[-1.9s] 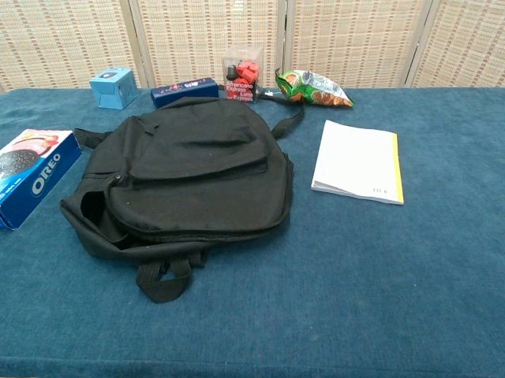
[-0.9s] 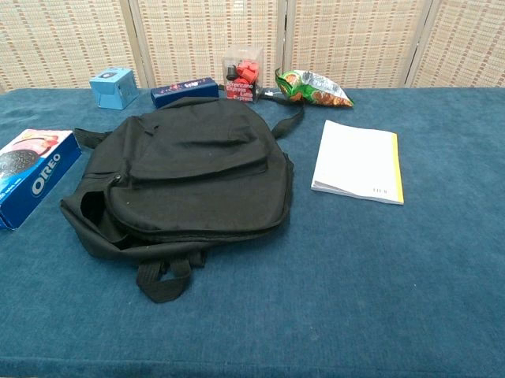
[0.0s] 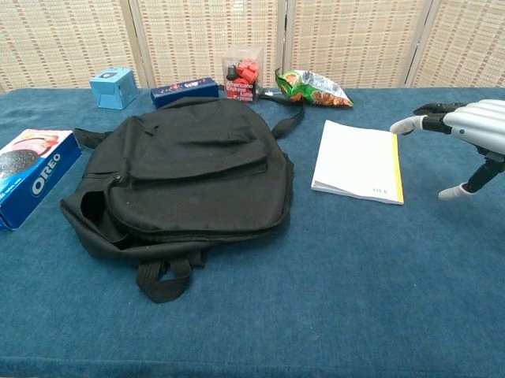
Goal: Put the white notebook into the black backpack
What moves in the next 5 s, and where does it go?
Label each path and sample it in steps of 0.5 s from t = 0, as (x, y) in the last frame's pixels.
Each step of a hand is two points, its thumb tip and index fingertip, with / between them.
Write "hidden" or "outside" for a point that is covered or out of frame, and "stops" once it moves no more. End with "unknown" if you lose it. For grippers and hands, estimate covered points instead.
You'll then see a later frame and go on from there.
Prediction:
white notebook with yellow spine: (359, 161) (359, 161) (358, 161) (356, 160) (349, 155) (339, 145) (331, 131) (326, 122) (328, 119) (342, 108) (380, 84)
right robot hand: (440, 196)/(391, 131) (410, 202)/(363, 142) (406, 204)/(361, 147) (400, 204)/(357, 155) (386, 199)/(348, 159) (367, 175)/(342, 153) (351, 146)/(332, 134) (346, 125)/(332, 117) (349, 114)/(340, 108) (369, 97)/(361, 90) (415, 42)/(411, 32)

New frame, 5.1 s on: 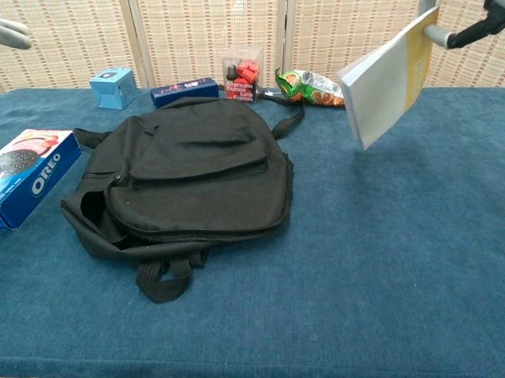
white notebook with yellow spine: (388, 79) (451, 28) (465, 23) (461, 32) (457, 37) (462, 33) (452, 30) (391, 31) (282, 54) (207, 94) (203, 165)
black backpack: (181, 181) (181, 181) (181, 181) (181, 181) (181, 181) (181, 181) (181, 179) (182, 171) (182, 164) stops
left robot hand: (0, 126)/(29, 44) (92, 159)/(152, 87) (135, 209)/(194, 154) (130, 226)/(186, 178) (149, 217)/(185, 180) (168, 186)/(169, 166) (166, 166)/(165, 152) (155, 122)/(154, 108) (162, 101)/(161, 87) (164, 98)/(162, 83) (164, 98)/(161, 83)
right robot hand: (425, 29)/(422, 19) outside outside outside outside outside outside outside outside (230, 36)/(223, 24) (237, 117)/(229, 111)

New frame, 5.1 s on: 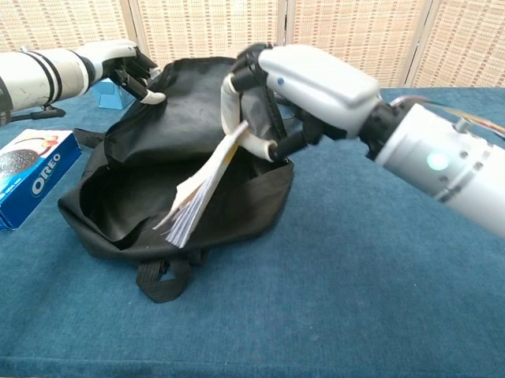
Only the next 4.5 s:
white notebook with yellow spine: (206, 181) (212, 201) (208, 193) (194, 181) (194, 178) (197, 178) (197, 178) (197, 178) hidden hidden
black backpack: (182, 163) (182, 162) (181, 160) (181, 160) (181, 160) (181, 161) (180, 169) (181, 179) stops
left robot hand: (164, 98)/(161, 83) (158, 96)/(155, 82) (155, 95)/(152, 81) (154, 94)/(151, 80) (152, 97)/(150, 83) (149, 102)/(148, 86) (142, 113)/(148, 87) (84, 105)/(99, 87) (35, 100)/(48, 80) outside
right robot hand: (238, 138)/(230, 132) (262, 179)/(256, 173) (254, 179)/(248, 173) (233, 173)/(228, 168) (237, 183)/(211, 150) (249, 195)/(192, 122) (324, 157)/(267, 64) (448, 118)/(406, 17) (496, 110)/(462, 17) outside

